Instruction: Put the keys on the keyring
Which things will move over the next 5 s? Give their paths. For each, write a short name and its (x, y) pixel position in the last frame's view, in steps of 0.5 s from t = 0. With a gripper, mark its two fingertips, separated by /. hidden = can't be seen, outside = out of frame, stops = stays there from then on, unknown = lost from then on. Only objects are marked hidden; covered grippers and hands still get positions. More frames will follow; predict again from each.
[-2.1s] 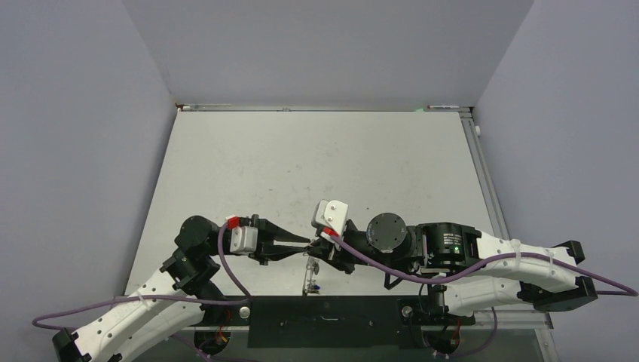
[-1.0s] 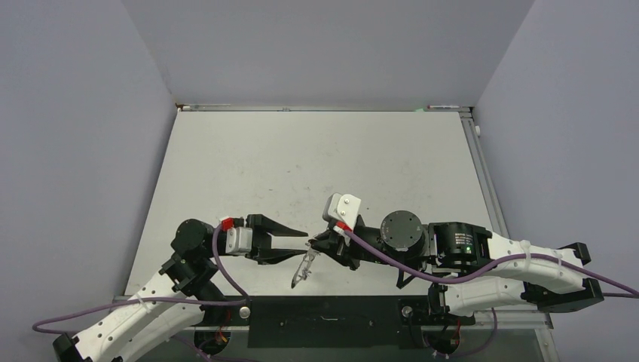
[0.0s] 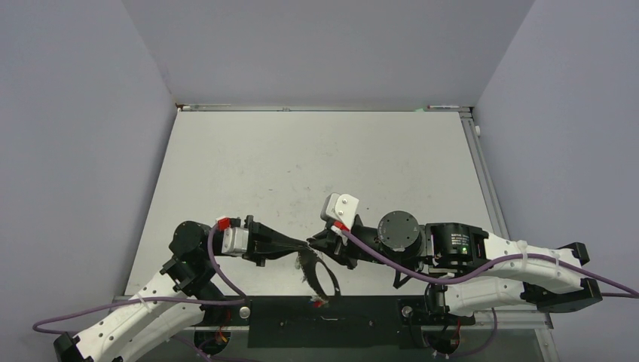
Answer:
metal keyring holder with coloured keys: (318, 273) (308, 267) (298, 261) (302, 253) (300, 252) (300, 247) (308, 242) (307, 244) (298, 247) (289, 251) (292, 249)
robot's left gripper: (307, 243)/(307, 246) (309, 242)/(309, 245) (301, 219)/(304, 237) (279, 203)/(287, 222) (299, 213)/(305, 234) (276, 212)/(282, 227) (287, 216)/(291, 227) (296, 216)/(301, 231) (299, 213)/(305, 227) (297, 212)/(304, 226) (301, 222)/(303, 227)
robot's right gripper: (310, 244)/(312, 240) (308, 247)/(310, 242) (301, 243)/(303, 239) (303, 232)/(305, 228) (302, 230)/(305, 227) (301, 225)/(305, 221) (303, 214)/(307, 212) (302, 213)/(306, 211) (297, 220)/(301, 218) (293, 228)/(297, 225) (291, 231)/(295, 228)

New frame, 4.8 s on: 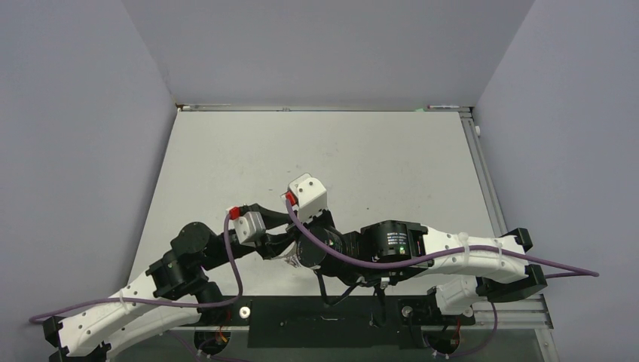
metal keyring holder with coloured keys: (296, 250) (290, 253) (294, 265) (298, 275) (284, 265) (295, 279) (287, 279) (298, 270) (314, 275) (303, 275) (291, 276)
black-headed key: hidden hidden hidden hidden (293, 267) (293, 255) (294, 255) (294, 254) (298, 246) (291, 247) (284, 249)
robot's left gripper: (300, 216)/(305, 229) (302, 227)/(303, 230) (304, 246)/(304, 250) (296, 246)/(295, 278) (291, 241)/(293, 264) (292, 242)/(294, 260) (294, 250)/(295, 260) (299, 248)/(299, 251) (296, 245)/(296, 248) (286, 244)/(286, 247) (282, 249)/(282, 252)
robot's right gripper: (292, 229)/(296, 227) (292, 234)/(296, 231) (291, 247)/(294, 243) (294, 245)/(296, 241) (294, 256)/(296, 251) (290, 257)/(292, 253) (291, 259)/(293, 254) (290, 258)/(299, 242) (317, 243)/(330, 220) (307, 269)/(310, 255) (293, 269)/(295, 256)

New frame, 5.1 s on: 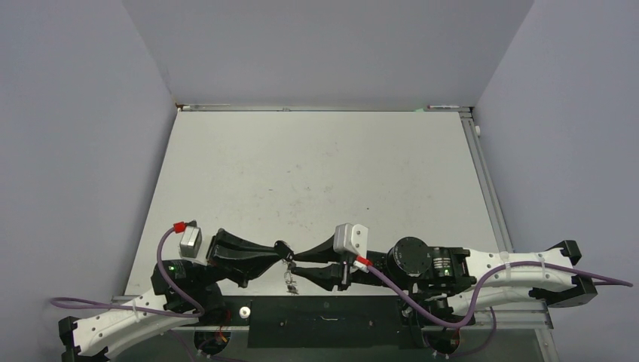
metal keyring holder with coloured keys: (290, 276) (284, 275) (283, 274) (283, 285) (275, 279) (286, 276) (292, 281) (290, 283) (293, 283) stops
robot's right gripper: (291, 268)/(293, 256) (287, 261)/(289, 250) (285, 261)/(289, 243) (286, 257)/(289, 246) (286, 254)/(287, 248) (311, 269)/(317, 242) (291, 289)/(292, 263) (292, 279)/(293, 255) (288, 270)/(290, 250) (286, 261)/(287, 253) (286, 255)/(287, 251)

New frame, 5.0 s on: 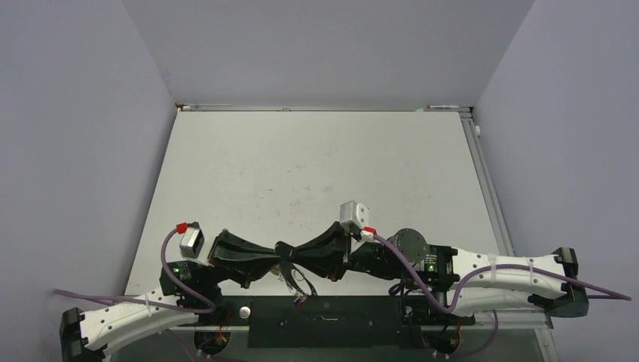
metal keyring holder with coloured keys: (297, 279) (297, 272) (297, 275) (319, 277) (314, 277) (311, 283) (311, 271) (310, 239) (303, 247) (298, 256) (301, 269)
black-headed key: (285, 250) (286, 244) (283, 250) (296, 252) (297, 251) (295, 261) (307, 272) (309, 243) (305, 252) (303, 259) (298, 273)
robot's left gripper: (283, 251)/(282, 255) (271, 236)/(271, 258) (275, 227)/(282, 261) (290, 252)/(289, 275) (294, 247)/(294, 270) (298, 251)/(298, 259) (297, 237)/(297, 240) (295, 217)/(296, 220) (296, 231)/(298, 237) (277, 226)/(282, 246) (295, 242)/(296, 254)
robot's right gripper: (286, 255)/(287, 251) (287, 252)/(288, 248) (292, 258)/(292, 254) (306, 258)/(306, 254) (303, 262)/(303, 258) (302, 263)/(302, 259) (301, 245)/(302, 242) (306, 223)/(309, 220) (305, 216)/(307, 213) (298, 239)/(300, 235) (297, 247)/(298, 243)

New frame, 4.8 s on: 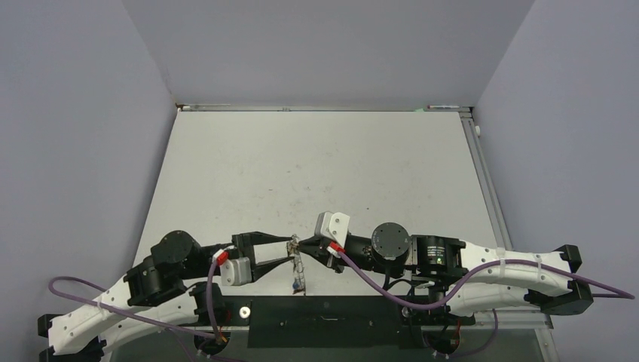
metal keyring holder with coloured keys: (298, 267) (310, 273) (312, 271) (315, 269) (311, 272) (313, 267) (309, 273) (310, 273) (301, 274) (297, 275) (306, 274)
black-headed key: (297, 266) (300, 287) hidden hidden (301, 277) hidden (295, 277) hidden (306, 279) (311, 274) (303, 271)
robot's left gripper: (292, 239)/(294, 255) (296, 244)/(296, 247) (299, 245)/(299, 248) (299, 247)/(299, 250) (300, 248)/(300, 251) (298, 249)/(298, 252) (298, 250)/(298, 253) (290, 238)/(291, 263) (295, 247)/(295, 260) (300, 248)/(301, 258) (301, 249)/(302, 255)

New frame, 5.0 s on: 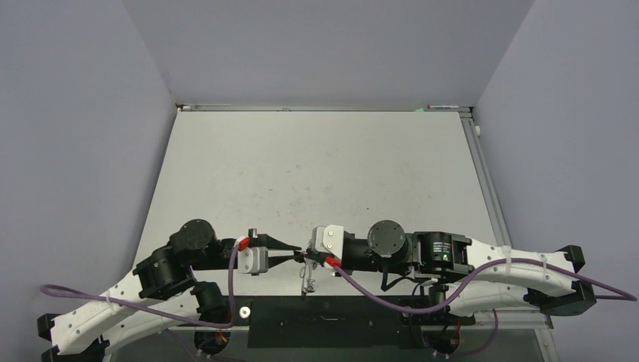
metal keyring holder with coloured keys: (307, 274) (310, 272) (300, 256) (304, 258) (312, 262) (302, 261) (299, 279) (290, 277) (303, 275) (317, 271) (310, 223)
black-headed key: (303, 271) (318, 268) (323, 262) (320, 260) (325, 264) (307, 263) (313, 271) (301, 265) (302, 265) (308, 263) (301, 225)
robot's left gripper: (301, 249)/(302, 255) (302, 247)/(302, 250) (304, 236)/(304, 239) (306, 234)/(306, 237) (305, 234)/(305, 237) (296, 234)/(298, 248) (289, 247)/(289, 260) (292, 253)/(291, 265) (301, 257)/(300, 264) (306, 239)/(306, 242) (301, 203)/(303, 204)
robot's right gripper: (306, 255)/(306, 251) (304, 249)/(305, 245) (307, 237)/(308, 233) (306, 231)/(308, 227) (299, 228)/(301, 225) (307, 237)/(308, 234) (304, 262)/(305, 258) (301, 263)/(301, 259) (300, 262)/(301, 258) (304, 264)/(307, 239) (324, 244)/(333, 221)

